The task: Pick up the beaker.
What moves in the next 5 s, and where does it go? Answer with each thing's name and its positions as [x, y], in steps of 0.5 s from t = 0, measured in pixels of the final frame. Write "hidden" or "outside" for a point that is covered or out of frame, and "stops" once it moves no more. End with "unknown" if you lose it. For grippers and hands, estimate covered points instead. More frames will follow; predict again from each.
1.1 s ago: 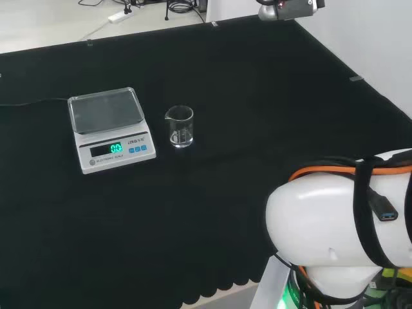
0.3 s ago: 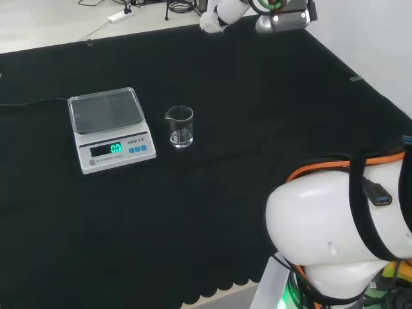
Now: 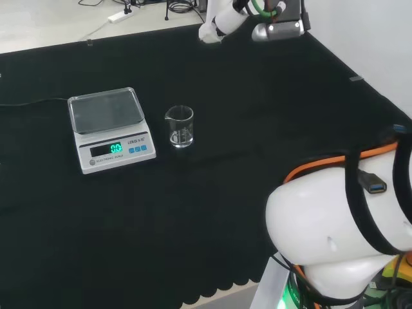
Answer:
robot's hand: [219, 15] [213, 37] [205, 58] [196, 75] [191, 96] [187, 98] [181, 116] [174, 121] [172, 124] [176, 129] [178, 132]

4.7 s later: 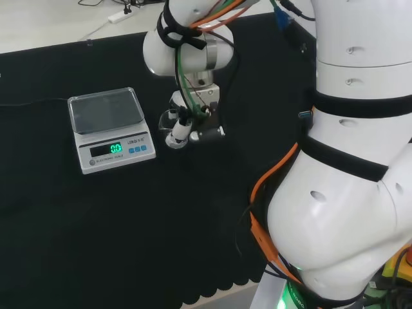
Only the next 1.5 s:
clear glass beaker: [174, 129] [174, 128] [176, 115] [173, 98]
robot's hand: [177, 132] [178, 131] [180, 118] [178, 102]

